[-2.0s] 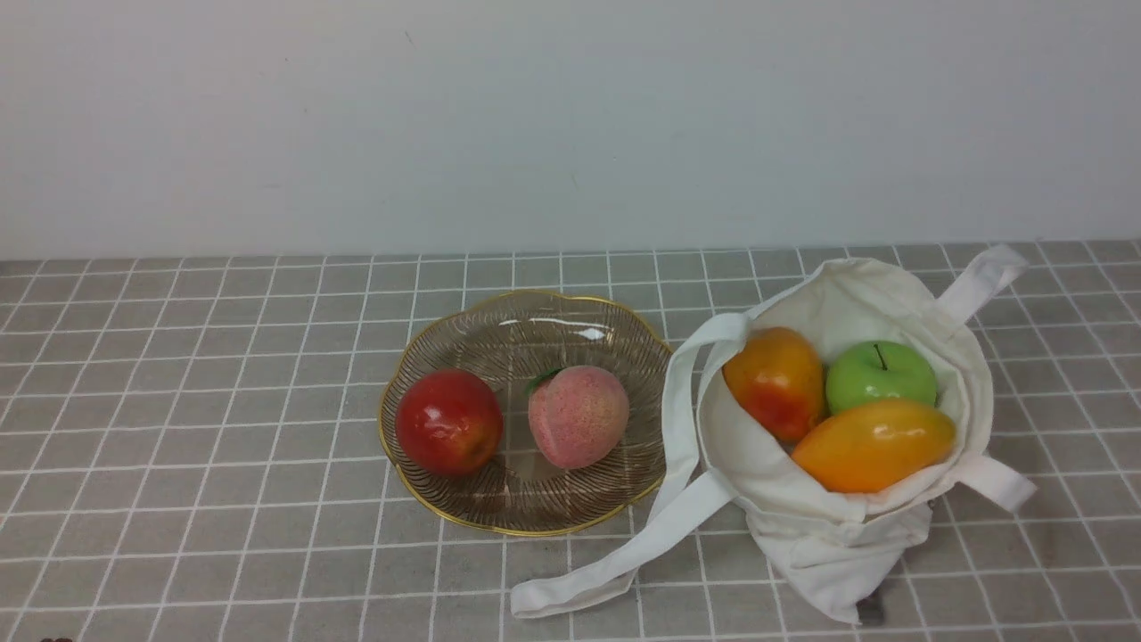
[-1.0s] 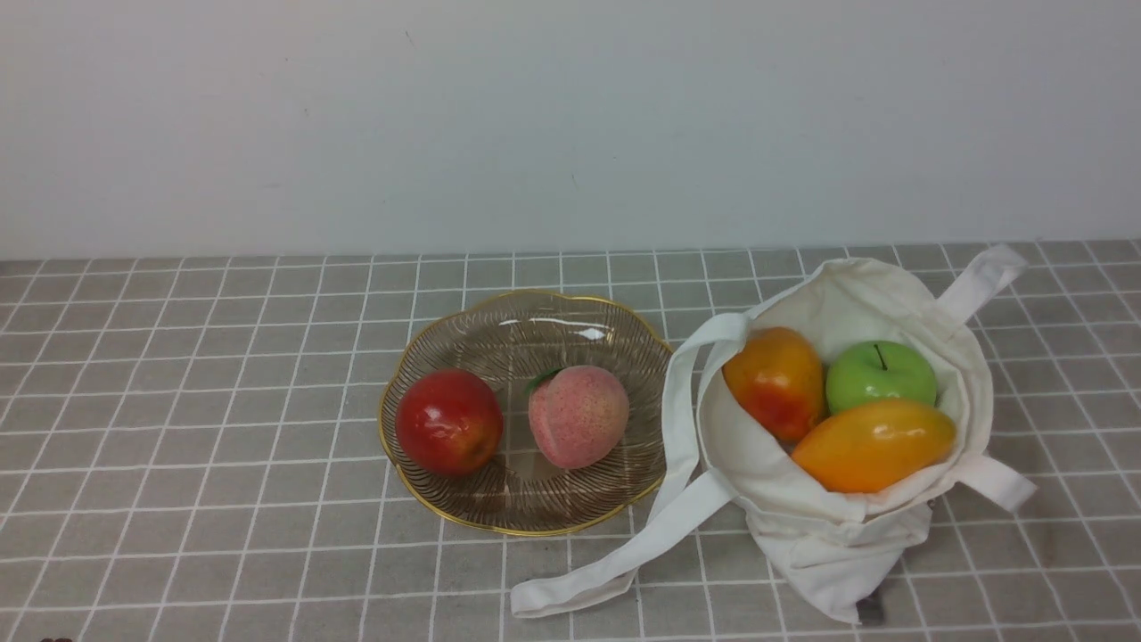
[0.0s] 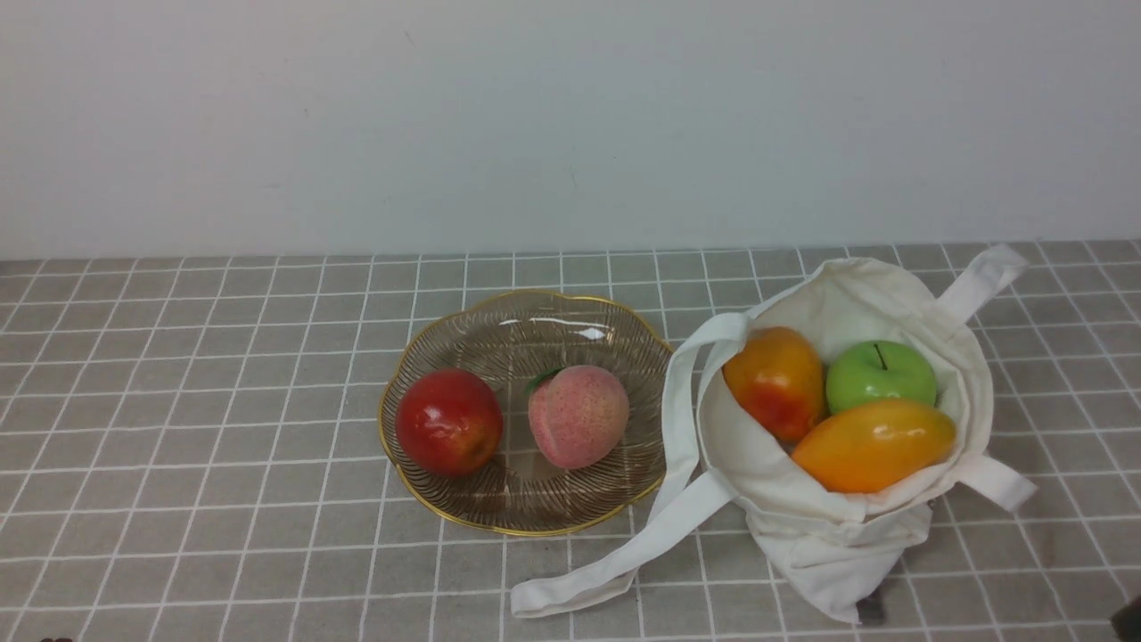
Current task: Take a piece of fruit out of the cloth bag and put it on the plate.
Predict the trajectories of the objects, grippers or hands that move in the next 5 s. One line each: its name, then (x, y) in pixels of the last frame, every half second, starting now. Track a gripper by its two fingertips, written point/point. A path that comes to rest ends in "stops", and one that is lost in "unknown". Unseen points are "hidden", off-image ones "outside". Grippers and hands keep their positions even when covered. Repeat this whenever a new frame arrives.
orange-yellow mango: (874, 446) (874, 446) (874, 446) (874, 446) (874, 446) (874, 446) (879, 451) (886, 449) (911, 404) (848, 276) (628, 377)
robot's right gripper: outside (1132, 613)/(1132, 613) outside (1028, 577)/(1028, 577) (935, 379)/(959, 379) (888, 407)/(981, 405) (856, 442)/(944, 441) (861, 440)/(936, 439) (941, 394)/(1026, 382) (817, 262)/(888, 259) (540, 395)/(602, 374)

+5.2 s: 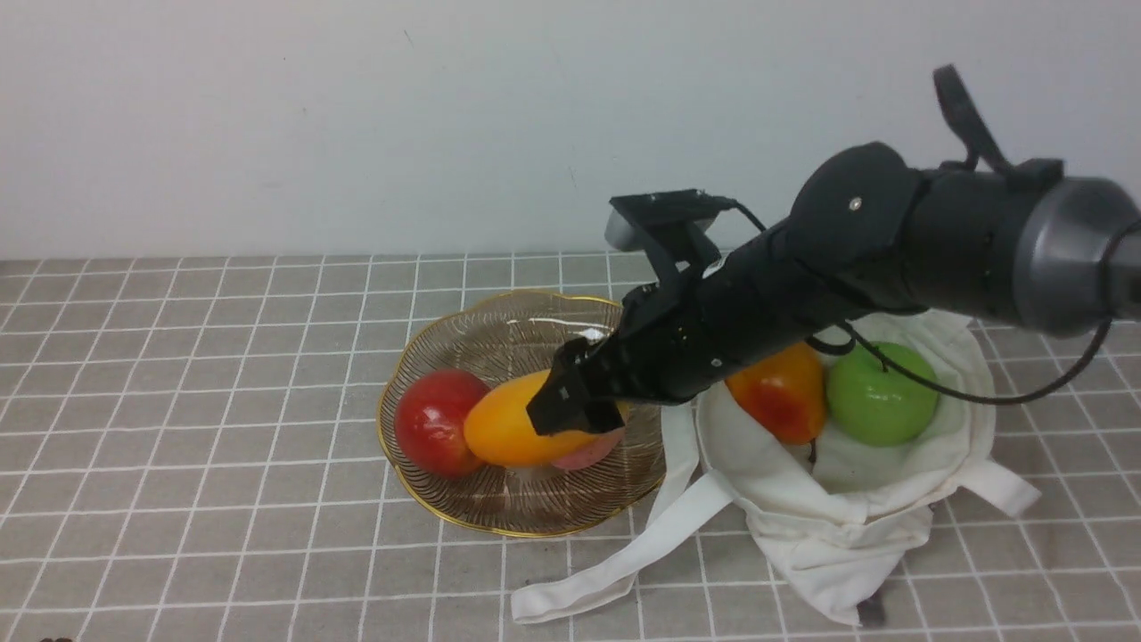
orange-yellow mango: (540, 417) (569, 455) (552, 464) stops
pink peach: (579, 419) (613, 371) (591, 364) (595, 368) stops
robot's right gripper: (544, 414)/(603, 391) (555, 380)/(625, 340) (603, 319)/(660, 274) (784, 131)/(785, 130) outside outside outside outside outside outside outside

